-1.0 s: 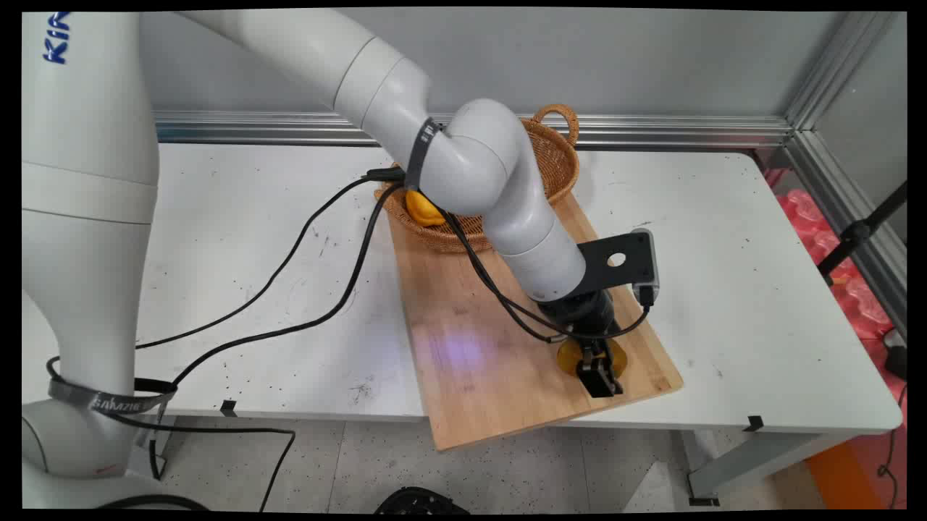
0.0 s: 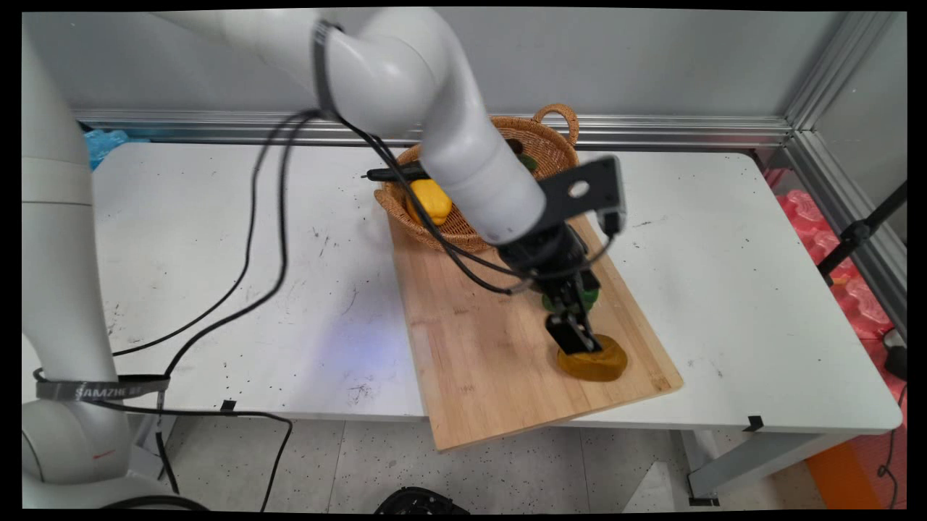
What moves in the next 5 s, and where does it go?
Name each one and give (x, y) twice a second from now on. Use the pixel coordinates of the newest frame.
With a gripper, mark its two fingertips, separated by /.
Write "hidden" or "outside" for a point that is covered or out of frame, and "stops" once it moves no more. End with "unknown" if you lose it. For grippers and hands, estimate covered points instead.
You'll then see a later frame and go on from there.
dark green cucumber: (452, 168) (452, 168) (452, 168) (452, 168) (452, 168) (452, 168) (452, 168) (452, 168) (453, 162) (455, 153) (459, 142)
black robot gripper: (591, 349)/(582, 300) (527, 310)/(522, 258) (463, 272)/(462, 216) (425, 229)/(418, 181) (406, 187)/(393, 148) (431, 166)/(415, 134) (451, 165)/(436, 136) (465, 175)/(452, 148) (469, 172)/(458, 149) (469, 161)/(461, 143) (474, 149)/(468, 135)

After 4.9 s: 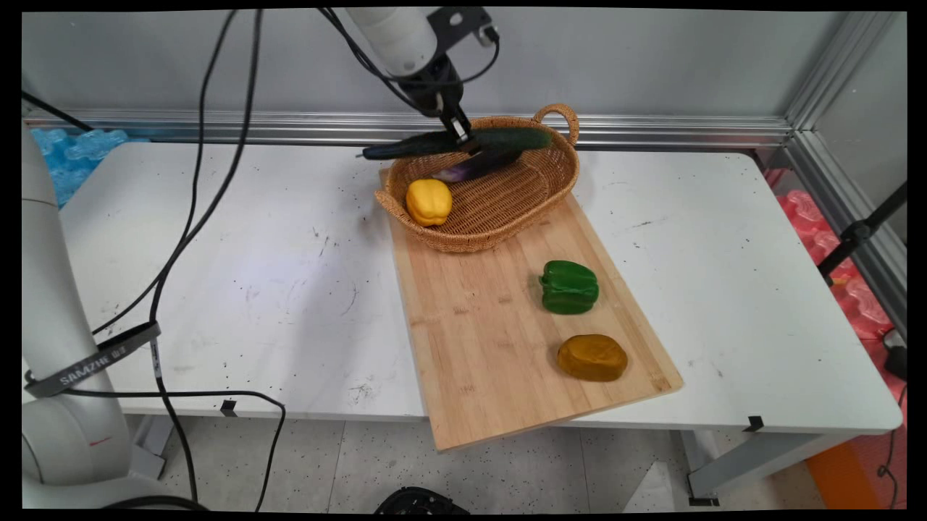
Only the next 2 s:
dark green cucumber: (458, 143) (470, 140) (484, 177) (490, 222) (494, 249)
black robot gripper: (472, 151)/(466, 136) (485, 146)/(479, 131) (503, 182)/(497, 166) (511, 228)/(504, 211) (516, 255)/(508, 237)

